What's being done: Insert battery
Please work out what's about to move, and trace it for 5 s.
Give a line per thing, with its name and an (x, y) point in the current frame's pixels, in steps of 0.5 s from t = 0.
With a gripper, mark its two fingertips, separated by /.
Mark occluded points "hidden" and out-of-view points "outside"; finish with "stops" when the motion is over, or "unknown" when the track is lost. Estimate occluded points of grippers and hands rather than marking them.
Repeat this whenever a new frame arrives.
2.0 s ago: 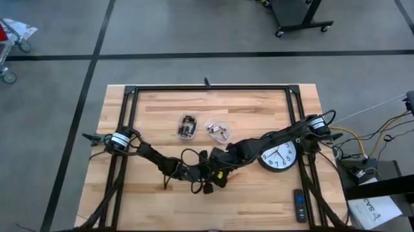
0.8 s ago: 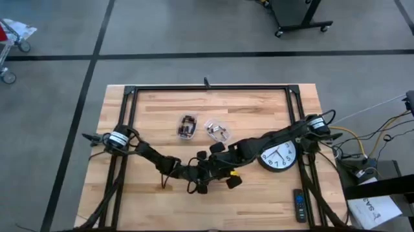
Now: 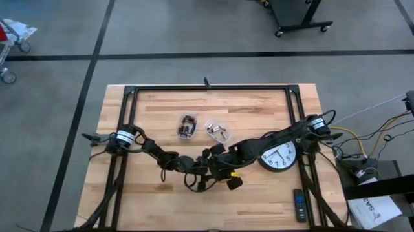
right gripper: (215, 166)/(219, 172) (217, 164)/(217, 171) (219, 162)/(215, 168) (220, 160)/(214, 168) (220, 157)/(214, 169) (215, 157)/(218, 168) (216, 158)/(218, 166) (219, 160)/(215, 165) (220, 159)/(214, 166) (220, 158)/(214, 168) (217, 156)/(217, 168)

